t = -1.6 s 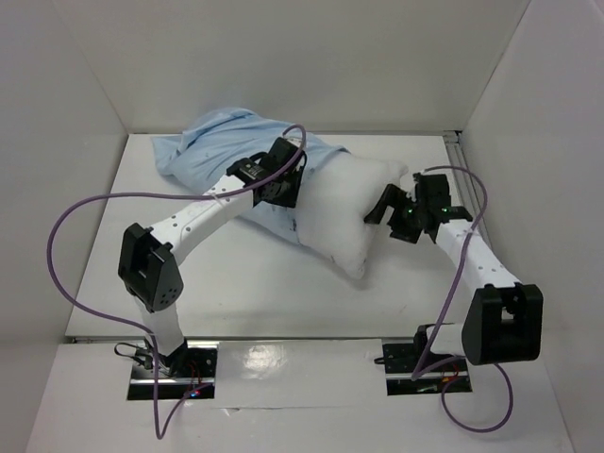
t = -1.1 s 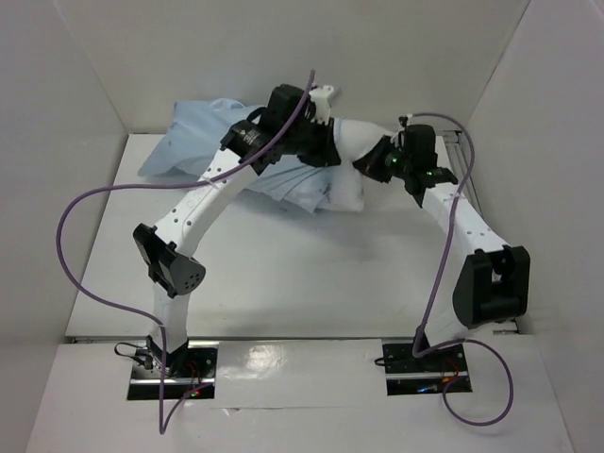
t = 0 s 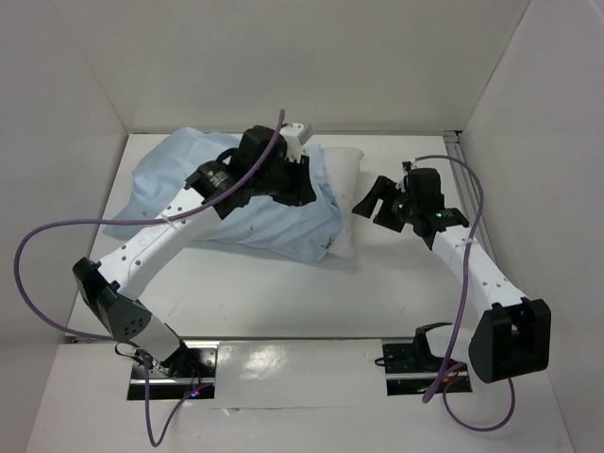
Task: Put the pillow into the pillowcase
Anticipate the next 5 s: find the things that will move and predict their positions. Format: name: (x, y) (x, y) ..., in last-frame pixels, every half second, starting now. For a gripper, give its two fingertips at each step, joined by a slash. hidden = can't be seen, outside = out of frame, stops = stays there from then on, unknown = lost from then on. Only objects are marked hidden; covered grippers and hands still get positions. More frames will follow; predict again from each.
white pillow: (253, 196) (253, 196) (253, 196) (252, 195) (249, 190) (240, 175) (241, 176) (270, 206) stops
light blue pillowcase: (231, 196) (231, 196) (231, 196) (230, 194) (226, 188) (220, 174) (226, 173) (258, 194) (261, 193) stops
robot's left gripper: (310, 196)/(316, 198) (282, 271)/(304, 279) (299, 255)/(323, 261) (309, 251)/(309, 251) (308, 241)/(308, 241) (318, 220)/(318, 220) (335, 143)/(335, 143) (351, 168)/(364, 164) (307, 190)/(330, 196) (276, 274)/(302, 285) (258, 285)/(285, 293)
robot's right gripper: (354, 210)/(374, 219) (349, 225)/(372, 234) (347, 226)/(370, 235) (346, 232)/(365, 239) (336, 230)/(356, 239) (332, 210)/(332, 210) (318, 175)/(318, 175) (342, 201)/(342, 201) (371, 186)/(391, 203) (371, 218)/(394, 233) (361, 231)/(384, 243)

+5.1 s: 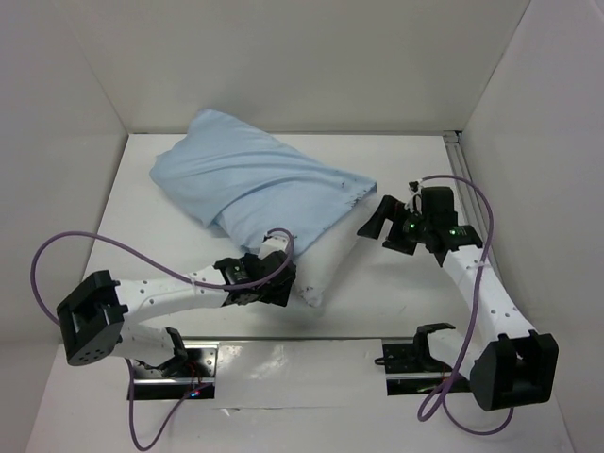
white pillow: (271, 205) (262, 196) (253, 187) (235, 180) (209, 199) (205, 217) (212, 233) (240, 223) (275, 205) (273, 203) (272, 199)
light blue pillowcase: (259, 189) (253, 185) (248, 181) (232, 179) (207, 199) (203, 217) (210, 233) (239, 223) (275, 205) (273, 203) (272, 199)
robot's left gripper: (257, 287)/(283, 294) (258, 274)/(273, 275) (286, 267)/(286, 267) (339, 186)/(339, 186) (319, 209)/(319, 209) (288, 222)/(309, 228) (203, 280)/(227, 272) (223, 248)/(244, 243) (218, 237)/(245, 235) (200, 298)/(227, 283) (229, 274)/(254, 265)
robot's right gripper: (359, 232)/(382, 243) (335, 255)/(357, 261) (311, 253)/(311, 253) (299, 160)/(299, 160) (293, 207)/(309, 211) (357, 202)/(383, 211) (284, 178)/(309, 177) (326, 211)/(327, 211) (326, 215)/(355, 216) (340, 205)/(369, 208) (309, 241)/(334, 241)

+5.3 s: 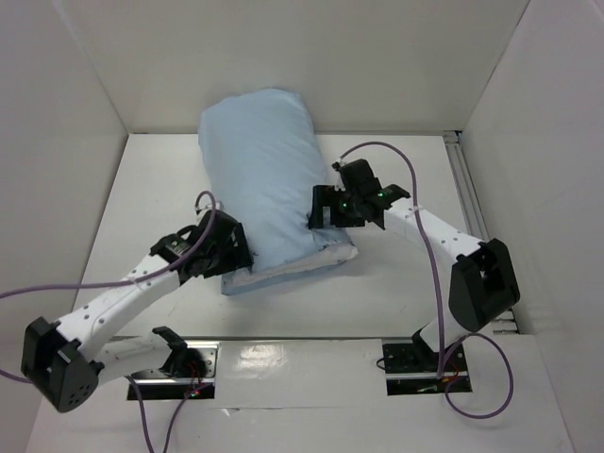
robot's left gripper: (225, 268)/(251, 260) (205, 306)/(228, 289) (198, 315)/(216, 298) (206, 297)/(224, 284) (201, 298)/(216, 287) (203, 290)/(214, 281) (211, 277)/(211, 277) (206, 260)/(206, 260) (206, 264)/(206, 264) (206, 265)/(206, 265) (206, 269)/(206, 269)
robot's right gripper: (310, 224)/(338, 224) (324, 209)/(353, 210) (323, 210)/(352, 211) (323, 211)/(352, 213) (323, 212)/(352, 213) (323, 212)/(351, 213) (351, 243)/(380, 247) (359, 272)/(381, 275) (347, 269)/(366, 271) (343, 261)/(360, 263) (349, 258)/(362, 261)

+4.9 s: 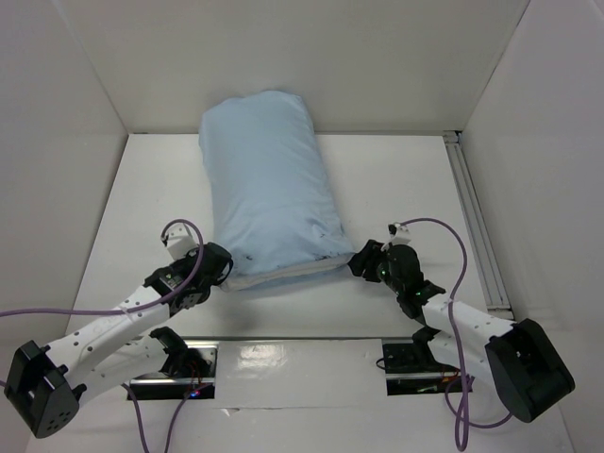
white pillow: (270, 193) (270, 193) (270, 193) (267, 186) (273, 134) (311, 168) (289, 132) hidden hidden (264, 102) hidden
light blue pillowcase: (270, 193) (270, 193) (270, 193) (267, 185) (270, 138) (311, 173) (288, 135) (296, 142) (296, 140) (273, 115) (255, 127)
robot's left gripper: (206, 269)/(206, 269) (207, 269)/(207, 269) (207, 269)/(207, 269) (209, 260)/(209, 260) (190, 96)/(190, 96) (163, 64)/(163, 64) (198, 47)/(198, 47) (164, 28)/(164, 28) (146, 12)/(146, 12) (184, 25)/(184, 25) (177, 21)/(177, 21)
robot's right gripper: (348, 258)/(361, 261) (348, 255)/(360, 258) (340, 258)/(350, 260) (347, 224)/(347, 224) (377, 52)/(377, 52) (429, 3)/(429, 3) (397, 30)/(397, 30) outside outside outside (333, 4)/(333, 4)

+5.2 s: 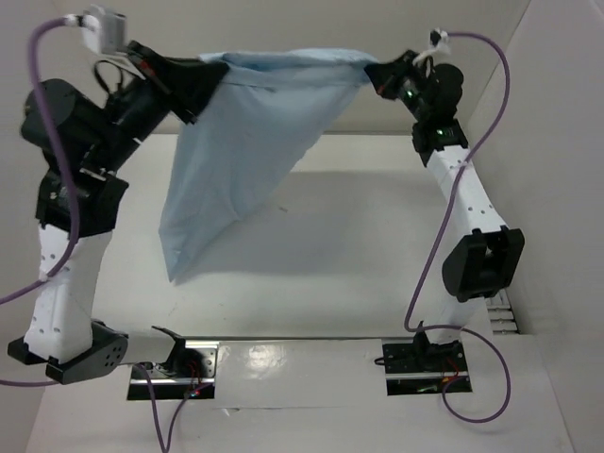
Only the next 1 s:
light blue pillowcase: (250, 142) (331, 225) (324, 229)
robot's left gripper: (228, 60)/(234, 62) (296, 143)/(311, 147) (265, 223)/(288, 221)
robot's right gripper: (369, 67)/(369, 67) (416, 143)/(434, 161) (379, 182)/(403, 196)

